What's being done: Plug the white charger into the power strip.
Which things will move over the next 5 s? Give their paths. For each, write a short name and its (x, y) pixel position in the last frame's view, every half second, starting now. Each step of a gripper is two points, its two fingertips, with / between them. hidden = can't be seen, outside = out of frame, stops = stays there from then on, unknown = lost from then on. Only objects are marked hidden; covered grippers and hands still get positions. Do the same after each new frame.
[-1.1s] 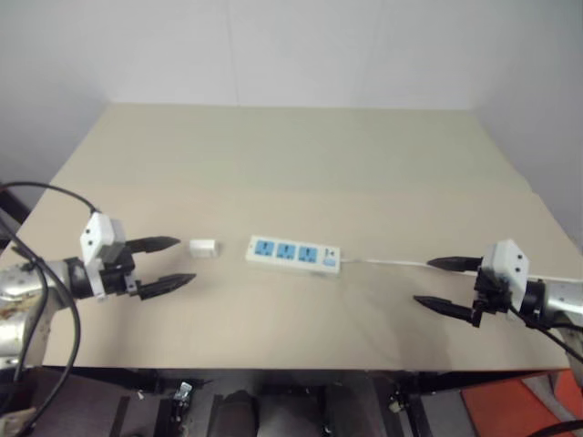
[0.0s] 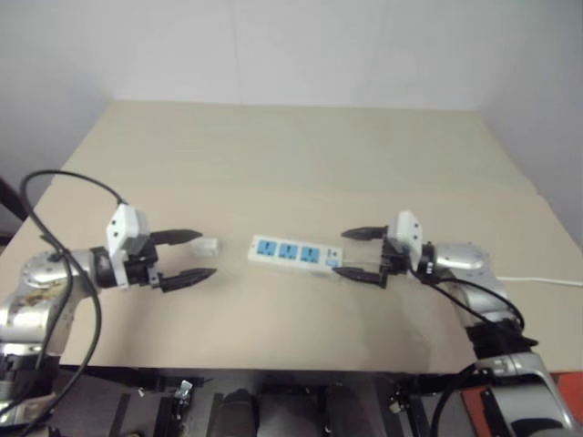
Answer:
white charger: (204, 248) (204, 248) (203, 248) (199, 249) (195, 249) (193, 249) (193, 249) (196, 248) (222, 245) (268, 245) (287, 265)
white power strip with blue sockets: (293, 255) (293, 255) (293, 255) (291, 261) (288, 279) (285, 278) (285, 278) (285, 278) (285, 280) (283, 286) (280, 289)
left gripper: (203, 234)/(217, 270) (210, 239)/(224, 276) (210, 240)/(224, 276) (213, 234)/(225, 271) (219, 207)/(227, 245) (210, 228)/(212, 259) (202, 237)/(202, 269) (207, 239)/(208, 266) (233, 238)/(233, 253) (284, 233)/(284, 244) (301, 251)/(299, 263)
right gripper: (341, 235)/(332, 269) (329, 243)/(321, 274) (322, 245)/(311, 275) (323, 250)/(314, 281) (321, 265)/(314, 299) (318, 265)/(310, 299) (318, 266)/(310, 299) (318, 266)/(310, 299) (317, 267)/(309, 301) (316, 271)/(308, 306) (313, 273)/(306, 309)

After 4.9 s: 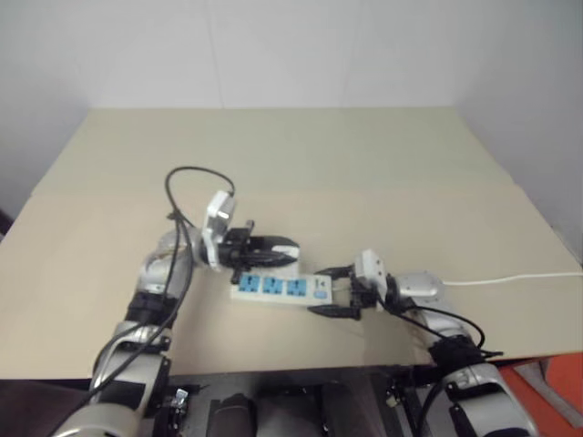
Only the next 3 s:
white charger: (285, 261) (292, 279) (293, 281) (292, 284) (292, 287) stops
left gripper: (300, 247)/(298, 259) (307, 267)/(304, 279) (309, 270)/(305, 282) (307, 273)/(304, 285) (302, 273)/(298, 297) (298, 273)/(292, 309) (287, 272)/(280, 313)

